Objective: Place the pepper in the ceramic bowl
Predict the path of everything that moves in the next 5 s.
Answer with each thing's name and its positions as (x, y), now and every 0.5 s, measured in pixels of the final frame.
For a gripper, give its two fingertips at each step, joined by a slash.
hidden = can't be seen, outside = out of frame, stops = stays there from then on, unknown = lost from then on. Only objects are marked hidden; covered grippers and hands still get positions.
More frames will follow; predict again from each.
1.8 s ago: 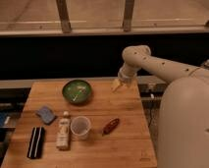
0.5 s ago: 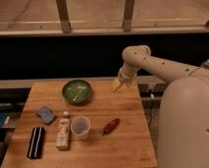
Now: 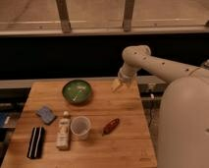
dark red pepper: (111, 126) (111, 126) (111, 126) (111, 126) (111, 126) (111, 126) (111, 126) (111, 126) (112, 127) (115, 125) (117, 124)
robot's right gripper: (113, 91)/(126, 87) (113, 91)/(126, 87) (112, 97)/(125, 92) (112, 107)/(126, 102) (111, 118)/(126, 113) (111, 118)/(125, 114) (112, 121)/(127, 116) (110, 123)/(126, 119) (107, 128)/(122, 124) (111, 127)/(119, 124) (114, 126)/(115, 125)

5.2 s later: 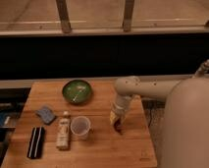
dark red pepper: (117, 124) (119, 111) (111, 101) (102, 95) (100, 92) (100, 92) (91, 86) (84, 82) (81, 82) (80, 82) (78, 83)
robot's right gripper: (116, 123)/(117, 123) (118, 111)/(119, 111) (110, 102)/(111, 102) (101, 96)/(102, 96) (99, 94)/(100, 94) (99, 94)/(100, 94) (90, 88)/(91, 88) (83, 85)/(83, 84) (80, 85)/(80, 84) (78, 86)/(79, 85) (75, 88)/(81, 84)

